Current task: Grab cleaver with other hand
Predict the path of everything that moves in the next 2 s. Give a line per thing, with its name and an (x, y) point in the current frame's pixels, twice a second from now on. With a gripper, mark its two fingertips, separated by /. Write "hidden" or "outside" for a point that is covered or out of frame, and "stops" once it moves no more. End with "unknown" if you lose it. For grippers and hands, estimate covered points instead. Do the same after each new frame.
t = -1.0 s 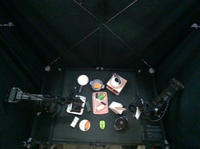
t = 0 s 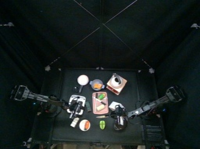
left gripper: (86, 108)/(84, 110) (90, 111)/(89, 115) (95, 114)/(93, 120) (95, 114)/(93, 121) (96, 115)/(96, 117)

